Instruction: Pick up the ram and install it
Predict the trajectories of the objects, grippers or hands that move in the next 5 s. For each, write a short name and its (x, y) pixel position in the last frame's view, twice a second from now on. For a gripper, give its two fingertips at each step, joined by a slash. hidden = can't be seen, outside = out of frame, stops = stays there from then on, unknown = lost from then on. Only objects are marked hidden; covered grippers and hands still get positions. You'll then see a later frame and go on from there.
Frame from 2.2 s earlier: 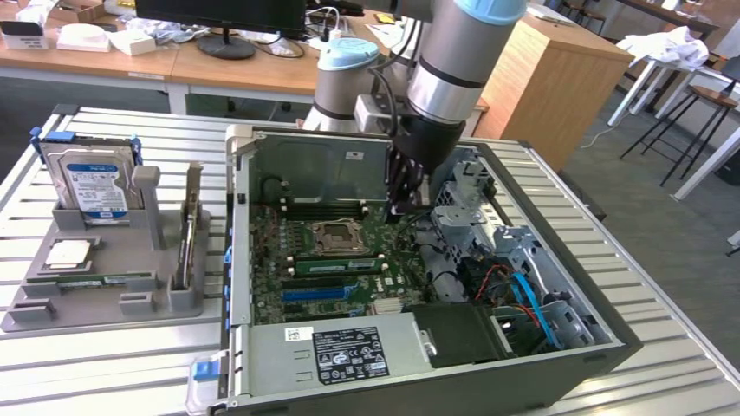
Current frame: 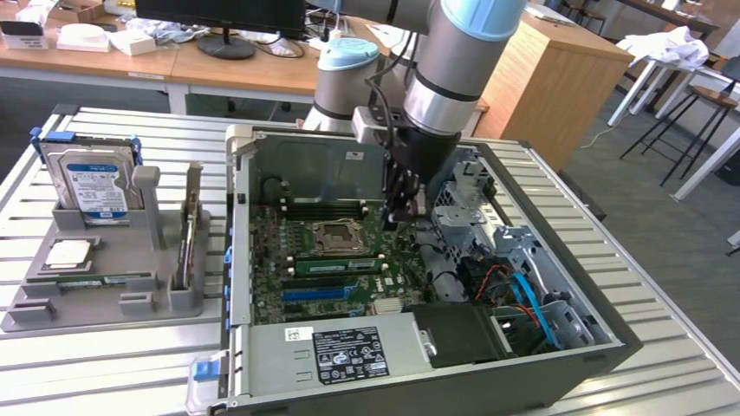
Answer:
gripper: (386, 228)/(386, 228) (385, 229)/(385, 229) (385, 231)/(385, 231) (384, 233)/(384, 233) (383, 236)/(383, 236) (382, 239)/(382, 239) (381, 241)/(381, 241) (380, 243)/(380, 243) stops

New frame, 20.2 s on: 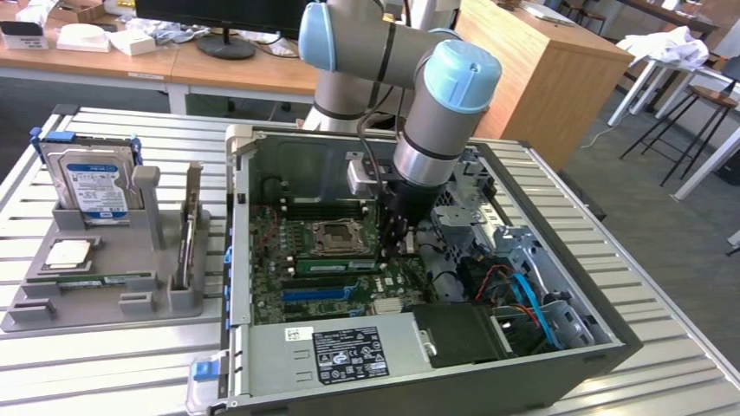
gripper: (379, 260)/(379, 260) (379, 260)/(379, 260) (379, 259)/(379, 259) (381, 255)/(381, 256) (382, 252)/(382, 252) (383, 249)/(383, 249) (383, 248)/(383, 249) (382, 248)/(383, 249) (373, 249)/(373, 249) (363, 249)/(363, 249) (353, 250)/(353, 250)

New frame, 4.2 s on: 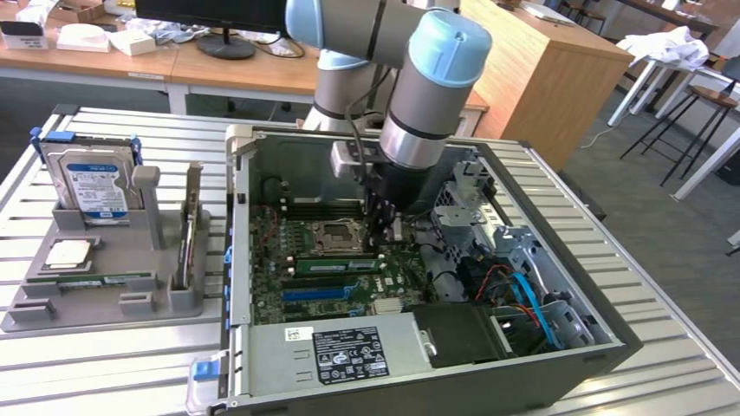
gripper: (369, 249)/(369, 249) (359, 249)/(359, 250) (349, 250)/(349, 250) (339, 250)/(339, 250) (331, 250)/(331, 251) (325, 251)/(325, 251) stops

